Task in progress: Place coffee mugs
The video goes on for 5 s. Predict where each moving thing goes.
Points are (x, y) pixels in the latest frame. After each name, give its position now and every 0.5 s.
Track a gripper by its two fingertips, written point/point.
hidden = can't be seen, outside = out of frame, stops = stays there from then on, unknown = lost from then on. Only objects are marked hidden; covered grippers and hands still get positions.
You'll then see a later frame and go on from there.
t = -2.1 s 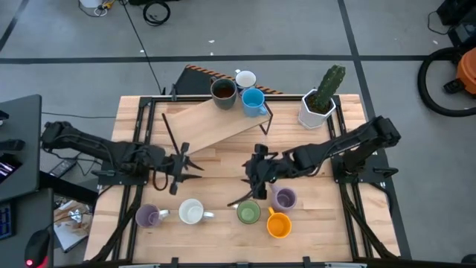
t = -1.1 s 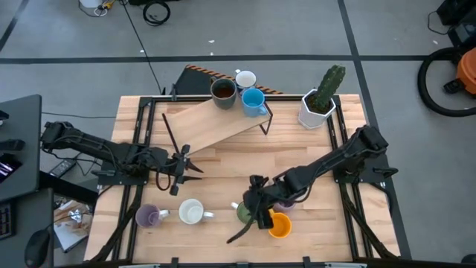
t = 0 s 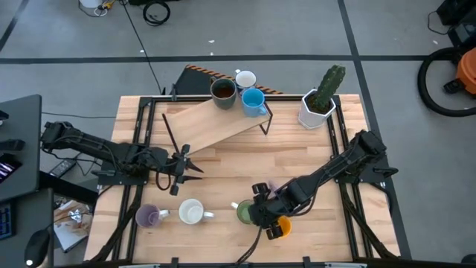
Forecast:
green mug: (248, 212) (249, 208) (248, 191) (241, 179) (230, 158) (223, 137) (220, 124) (223, 123) (223, 123) (221, 124) (218, 122)
robot's left gripper: (204, 172)/(202, 178) (204, 172)/(202, 178) (204, 172)/(202, 178) (204, 172)/(203, 178) (206, 168)/(204, 174) (203, 161)/(202, 167) (203, 146)/(203, 152) (204, 141)/(205, 147) (209, 148)/(210, 154) stops
robot's right gripper: (257, 222)/(254, 211) (258, 218)/(254, 210) (251, 202)/(251, 201) (245, 193)/(244, 192) (235, 172)/(235, 171) (223, 151)/(223, 150) (226, 137)/(226, 136) (229, 135)/(228, 133) (229, 137)/(228, 135) (228, 136)/(227, 135) (225, 132)/(223, 127)

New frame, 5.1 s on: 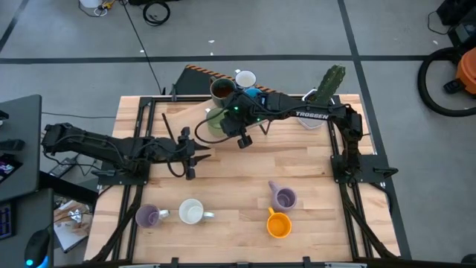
robot's right gripper: (224, 132)/(221, 126) (222, 128)/(220, 122) (223, 131)/(220, 123) (226, 130)/(223, 117) (238, 140)/(237, 129) (231, 140)/(233, 130) (228, 138)/(231, 129) (223, 137)/(227, 127) (221, 133)/(224, 123) (233, 130)/(236, 121) (248, 131)/(251, 122)

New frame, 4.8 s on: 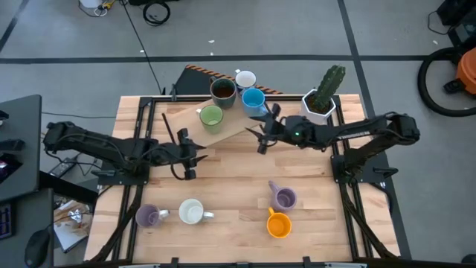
green mug: (211, 119) (211, 119) (211, 119) (211, 119) hidden hidden hidden hidden hidden (199, 102) (200, 101)
robot's left gripper: (207, 148)/(208, 155) (210, 146)/(212, 154) (214, 129)/(217, 136) (219, 120)/(221, 127) (216, 120)/(218, 125) (215, 122)/(216, 123) (209, 123)/(209, 124) (204, 116)/(204, 117) (200, 111)/(200, 112) (201, 106)/(201, 107) (202, 106)/(202, 107)

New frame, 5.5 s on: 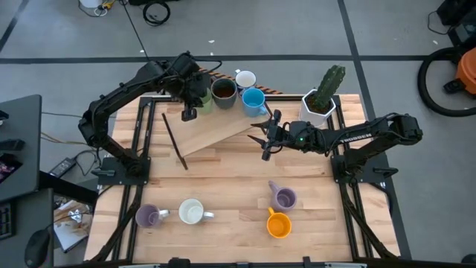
robot's left gripper: (203, 105)/(203, 106) (203, 104)/(203, 107) (203, 105)/(203, 108) (204, 106)/(204, 109) (204, 105)/(204, 109) (205, 102)/(206, 109) (208, 93)/(209, 103) (208, 93)/(210, 104) (210, 137)/(209, 147) (212, 153)/(211, 163) (211, 166)/(208, 176)
robot's right gripper: (248, 135)/(251, 125) (248, 135)/(250, 125) (248, 135)/(250, 126) (248, 135)/(250, 125) (248, 135)/(250, 125) (248, 135)/(250, 125) (248, 135)/(250, 125) (248, 135)/(250, 125) (250, 145)/(251, 135) (272, 173)/(271, 163) (285, 191)/(285, 181)

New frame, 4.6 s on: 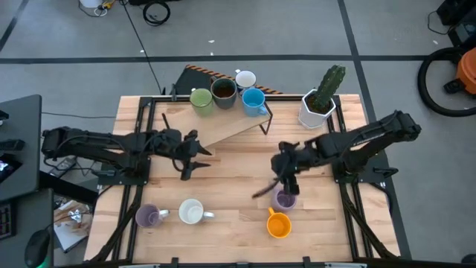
purple mug: (283, 198) (283, 198) (285, 197) (283, 195) (273, 185) (259, 170) (238, 155) (223, 135) (219, 130) (220, 127) (221, 123)
robot's left gripper: (212, 155)/(211, 165) (211, 166)/(208, 176) (211, 160)/(210, 171) (210, 160)/(210, 171) (209, 159)/(209, 169) (208, 160)/(208, 170) (207, 168)/(206, 178) (206, 165)/(206, 175) stops
robot's right gripper: (274, 180)/(273, 170) (287, 192)/(287, 182) (289, 192)/(290, 184) (286, 185)/(286, 182) (278, 170)/(278, 169) (263, 154)/(264, 153) (239, 142)/(239, 141) (225, 122)/(224, 121) (219, 116)/(219, 115) (220, 113)/(220, 112) (219, 113)/(219, 109)

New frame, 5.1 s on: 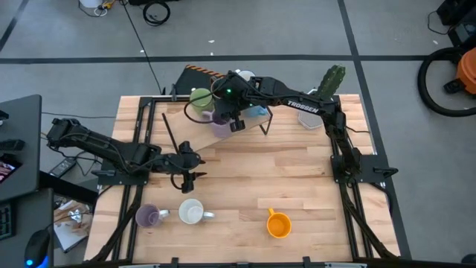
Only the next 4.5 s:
robot's left gripper: (206, 163)/(207, 173) (206, 161)/(207, 171) (207, 156)/(209, 166) (209, 146)/(210, 157) (216, 132)/(216, 143) (223, 121)/(223, 132) (226, 122)/(226, 132) (226, 125)/(226, 129) stops
robot's right gripper: (220, 113)/(219, 109) (219, 111)/(218, 108) (232, 115)/(232, 111) (244, 126)/(243, 123) (253, 134)/(253, 131) (267, 142)/(267, 138) (268, 150)/(269, 147) stops

